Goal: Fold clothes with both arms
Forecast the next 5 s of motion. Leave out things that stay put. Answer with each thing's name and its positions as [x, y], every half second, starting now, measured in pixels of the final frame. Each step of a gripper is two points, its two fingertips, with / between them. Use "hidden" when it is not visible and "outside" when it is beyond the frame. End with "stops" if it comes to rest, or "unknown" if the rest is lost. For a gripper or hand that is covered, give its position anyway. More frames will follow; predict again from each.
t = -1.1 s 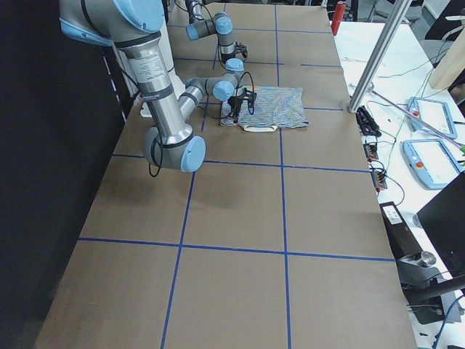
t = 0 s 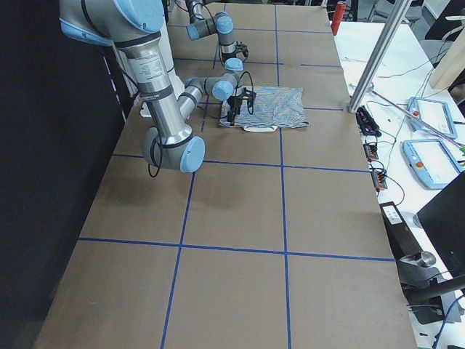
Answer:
striped shirt: [264, 108] [264, 108] [264, 108] [264, 108] [264, 107] [258, 107] [257, 108] [262, 109] [269, 110] [278, 112] [284, 113]
robot's left gripper: [233, 82]/[233, 82] [233, 82]/[233, 82] [233, 81]/[233, 82] [234, 81]/[234, 81] [232, 79]/[232, 79] [223, 79]/[223, 79] [221, 77]/[221, 77] [240, 71]/[240, 71] [253, 76]/[253, 76] [277, 79]/[277, 80] [295, 77]/[298, 79]
robot's right gripper: [238, 115]/[232, 125] [237, 116]/[233, 126] [236, 121]/[234, 124] [236, 120]/[235, 121] [235, 118]/[235, 118] [224, 115]/[224, 116] [227, 115]/[227, 115] [246, 112]/[246, 112] [261, 109]/[261, 110] [281, 112]/[281, 112] [304, 118]/[301, 123]

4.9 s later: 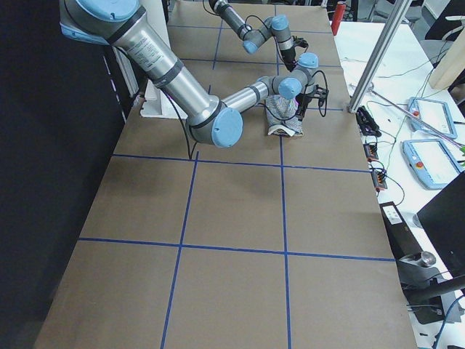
robot's left gripper: [294, 78]/[296, 79] [292, 74]/[299, 78] [283, 58]/[288, 61] [279, 24]/[280, 30] outside outside outside outside stops
robot's right gripper: [300, 118]/[299, 120] [307, 115]/[303, 126] [307, 121]/[303, 134] [298, 160]/[299, 178] [273, 209]/[277, 232] [251, 222]/[254, 249] [247, 221]/[250, 249] [247, 221]/[249, 249] [247, 222]/[248, 250] [248, 220]/[247, 246] [249, 219]/[248, 246]

